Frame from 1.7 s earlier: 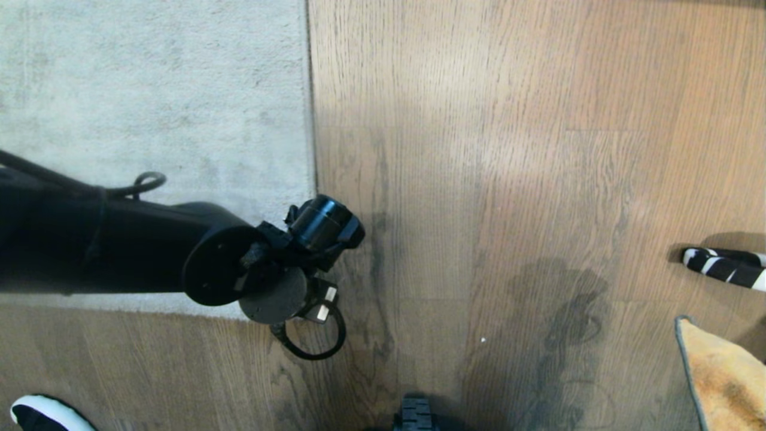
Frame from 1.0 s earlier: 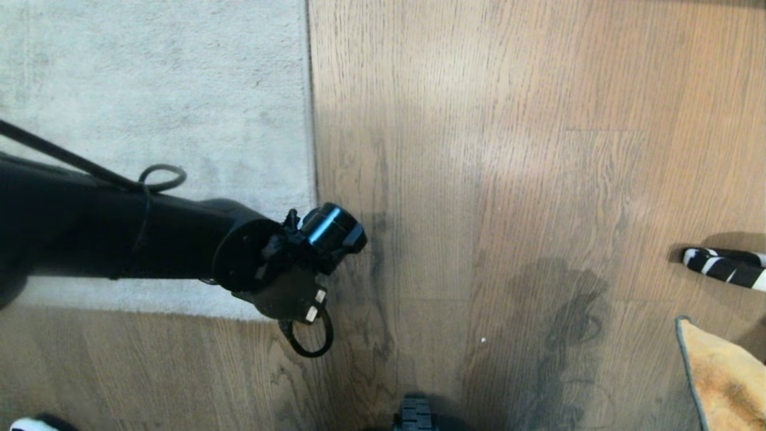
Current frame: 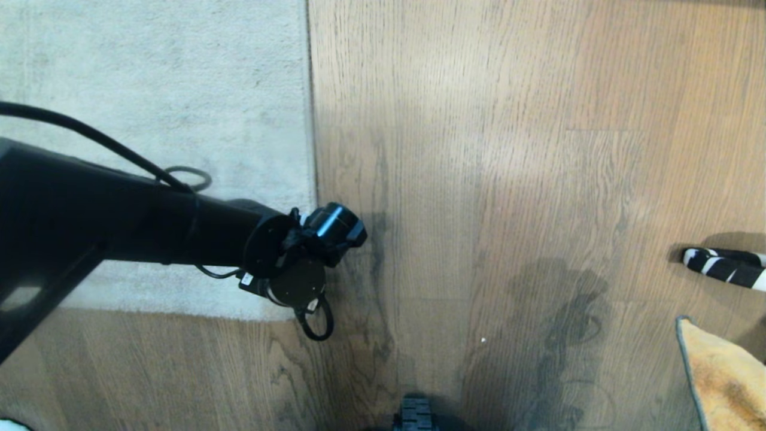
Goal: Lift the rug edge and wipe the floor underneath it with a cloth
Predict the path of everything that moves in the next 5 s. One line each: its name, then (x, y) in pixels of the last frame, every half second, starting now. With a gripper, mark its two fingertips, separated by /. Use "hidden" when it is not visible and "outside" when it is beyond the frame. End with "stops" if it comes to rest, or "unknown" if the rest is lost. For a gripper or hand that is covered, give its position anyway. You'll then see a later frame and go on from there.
robot's left gripper: (261, 287)/(315, 307) (259, 285)/(312, 305) (253, 281)/(306, 301) (271, 268)/(323, 287) (287, 267)/(339, 286) (289, 266)/(339, 285) (272, 261)/(321, 283) (258, 257)/(309, 281) (249, 249)/(303, 272) (236, 238)/(293, 264) (218, 239)/(277, 270)

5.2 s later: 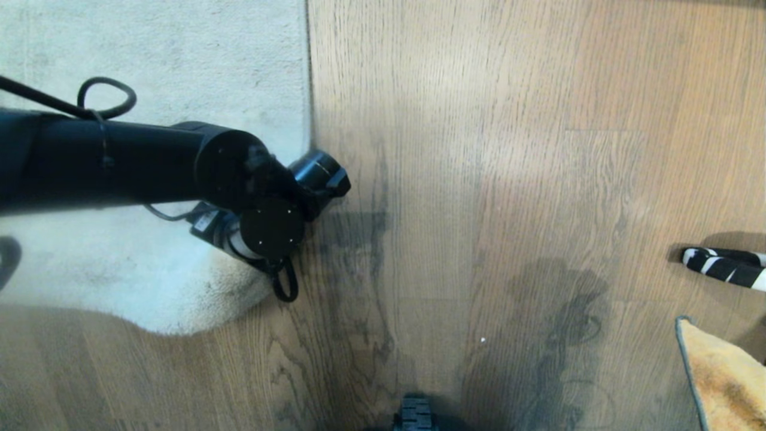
robot's left gripper: (211, 235)/(271, 267) (208, 223)/(270, 253) (215, 210)/(277, 238) (224, 218)/(284, 249) (222, 242)/(280, 278) (214, 254)/(270, 293) (208, 269)/(264, 309) (208, 270)/(264, 310) (215, 278)/(256, 307) (230, 295)/(235, 298) (221, 292)/(226, 295)

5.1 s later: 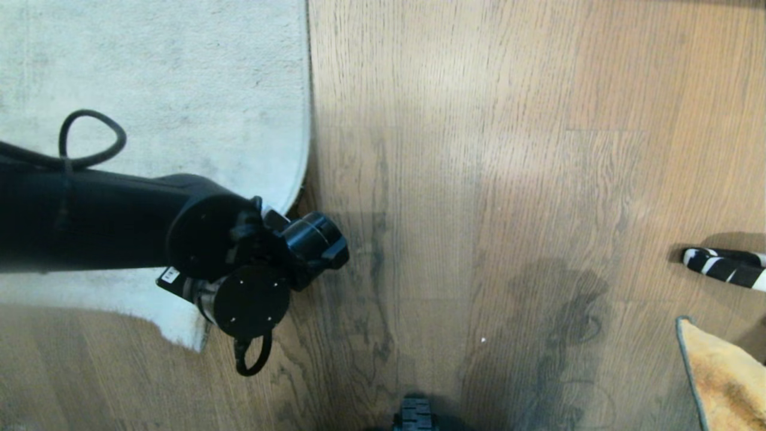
light grey rug: (145, 156) (141, 150) (137, 146) (135, 146) (134, 146) (132, 147) (133, 147) (135, 147) (137, 148) (143, 151) (149, 153)
robot's left gripper: (219, 290)/(224, 293) (183, 280)/(190, 283) (154, 285)/(162, 287) (157, 293)/(164, 295) (155, 301)/(163, 302) (155, 311)/(163, 313) (170, 308)/(177, 310) (178, 293)/(185, 295) stops

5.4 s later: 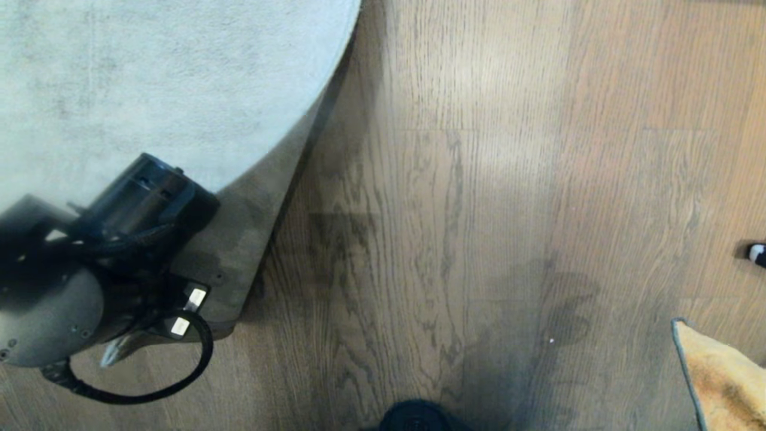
light grey rug: (153, 156) (148, 155) (143, 154) (130, 155) (118, 158) (113, 160) stops
orange cloth: (749, 399) (750, 398) (751, 398) (752, 397) (752, 397) (752, 397) (752, 397) (750, 393) (739, 373) (729, 353) (689, 335)
robot's left gripper: (178, 298)/(184, 300) (172, 297)/(179, 299) (135, 285)/(143, 287) (67, 272)/(77, 275) outside outside/(6, 301) (5, 309)/(16, 311) (8, 309)/(19, 311) (9, 311)/(20, 313) (13, 316)/(24, 318) (20, 316)/(31, 318)
robot's right gripper: outside outside outside outside outside outside outside outside outside outside (746, 334)/(750, 330)

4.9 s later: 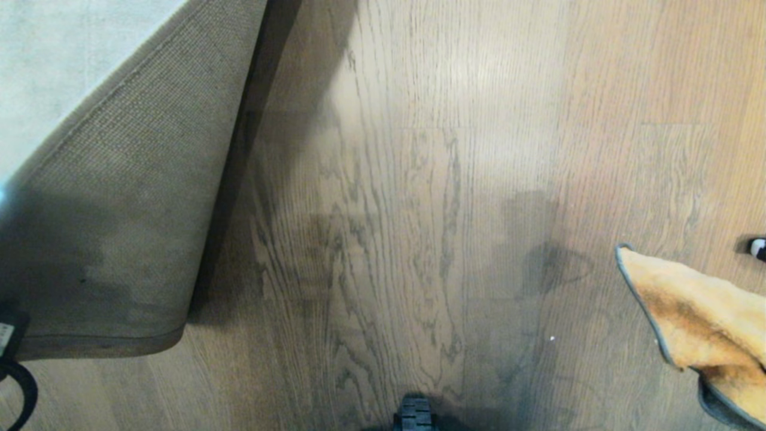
orange cloth: (722, 339) (601, 323) (469, 293) (373, 283) (318, 263) (307, 227) (321, 220) (337, 221) (355, 188) (362, 156) (362, 146)
robot's left gripper: (19, 315)/(29, 318) (33, 314)/(43, 316) (50, 313)/(60, 316) (54, 316)/(63, 319) (55, 317)/(64, 320) (58, 322)/(67, 324) (63, 322)/(72, 324) (64, 322)/(73, 325) (65, 324)/(74, 326) stops
robot's right gripper: outside (631, 321)/(633, 317) (468, 296)/(470, 291) (368, 306)/(370, 301) (311, 278)/(315, 274) (305, 232)/(309, 229) (313, 239)/(316, 236) (344, 233)/(347, 231) (390, 197)/(393, 195) (388, 146)/(391, 144) (388, 155)/(391, 154)

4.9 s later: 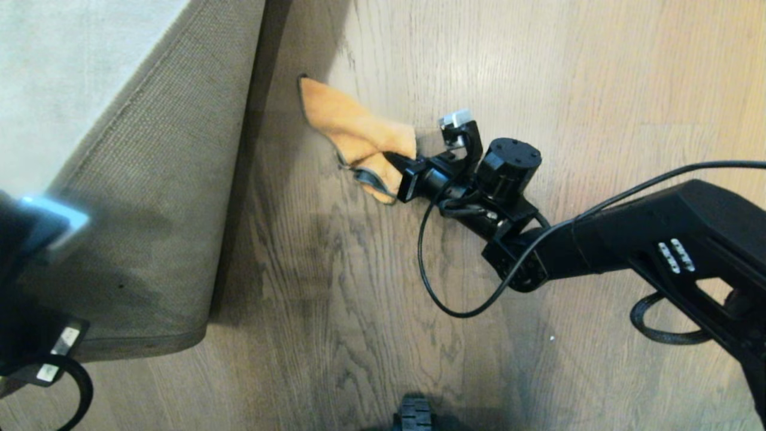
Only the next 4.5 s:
orange cloth: (360, 138) (369, 195) (342, 195) (346, 148) (353, 109) (356, 132) (343, 216) (322, 218) (312, 207) (337, 154)
robot's left gripper: (65, 329)/(74, 331) (64, 329)/(73, 332) (64, 332)/(73, 335) (65, 336)/(74, 338) (65, 338)/(73, 341) (63, 338)/(71, 340) (62, 338)/(71, 340) (62, 343)/(71, 345) stops
robot's right gripper: (388, 148)/(391, 147) (373, 223)/(375, 221) (338, 218)/(342, 216) (352, 156)/(356, 155) (381, 109)/(384, 109) (371, 150)/(374, 148) (334, 256)/(338, 253) (306, 279)/(309, 275) (308, 226)/(311, 224) (356, 148)/(359, 147)

